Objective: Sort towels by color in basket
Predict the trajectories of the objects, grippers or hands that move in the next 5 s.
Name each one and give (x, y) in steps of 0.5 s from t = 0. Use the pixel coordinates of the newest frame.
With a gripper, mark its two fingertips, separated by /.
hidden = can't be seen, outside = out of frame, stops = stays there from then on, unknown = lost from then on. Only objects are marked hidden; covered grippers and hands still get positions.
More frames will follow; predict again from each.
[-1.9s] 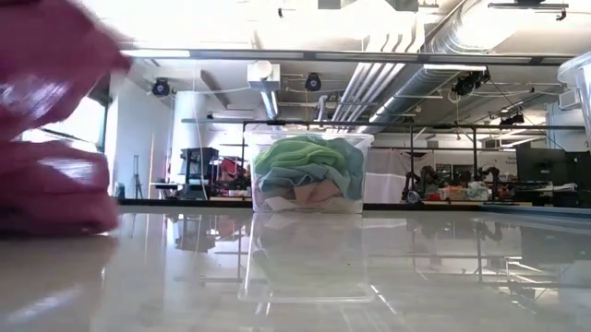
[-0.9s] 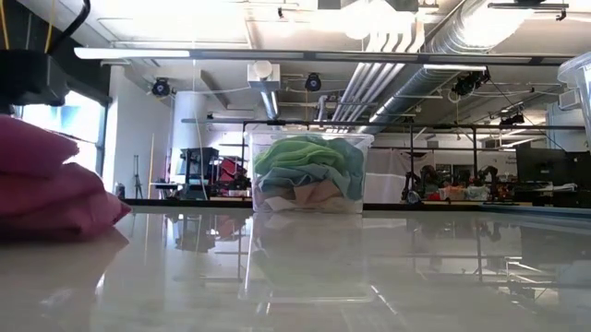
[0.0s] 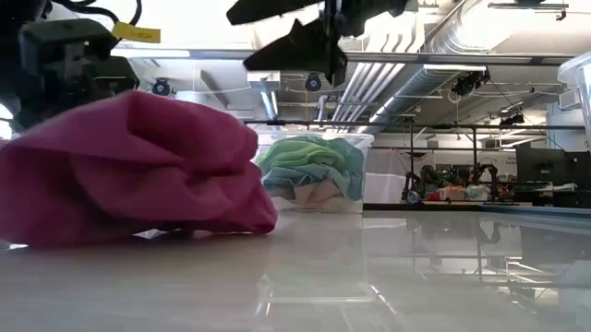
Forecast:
pink towel: (137, 172) (187, 181) (257, 186) (328, 192) hidden hidden hidden hidden hidden hidden hidden
robot's left gripper: (137, 178)/(137, 177) (171, 163)/(179, 146) (140, 157)/(147, 132) (167, 71)/(170, 45) (200, 26)/(201, 0) (205, 32)/(208, 8) (206, 33)/(209, 10) (207, 34)/(210, 11) (211, 38)/(214, 17) stops
robot's right gripper: (230, 11)/(245, 57) (162, 92)/(184, 119) (208, 220)/(222, 221) (294, 207)/(296, 207) outside outside outside outside outside outside outside

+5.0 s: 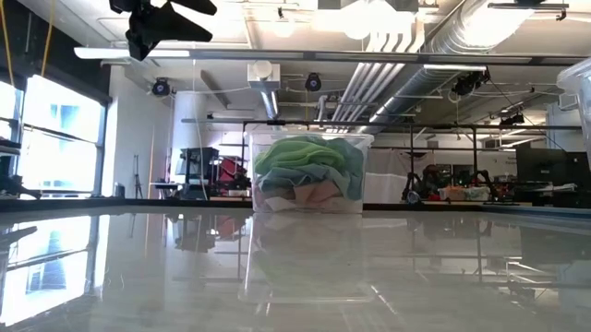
robot's left gripper: (211, 37)/(215, 15) outside outside outside (242, 13)/outside (242, 19)/(249, 1) (241, 23)/(249, 7) (240, 28)/(248, 12) (247, 22)/(253, 4) (247, 21)/(253, 3) (236, 10)/outside
robot's right gripper: outside outside outside (432, 12)/(432, 13) outside (504, 26)/(504, 26) (503, 86)/(503, 86) (492, 86)/(492, 86) stops

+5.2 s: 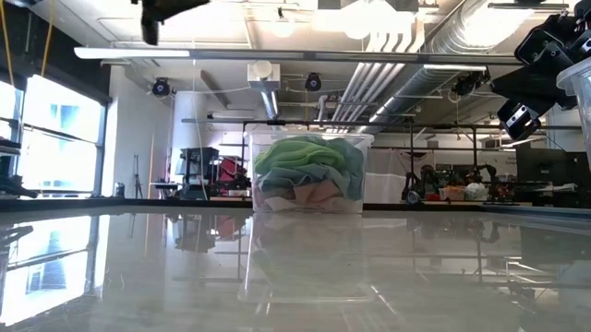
robot's left gripper: (213, 0)/outside (167, 31)/(165, 11) (158, 55)/(154, 37) (156, 86)/(148, 74) (155, 87)/(146, 71) (151, 84)/(141, 67) stops

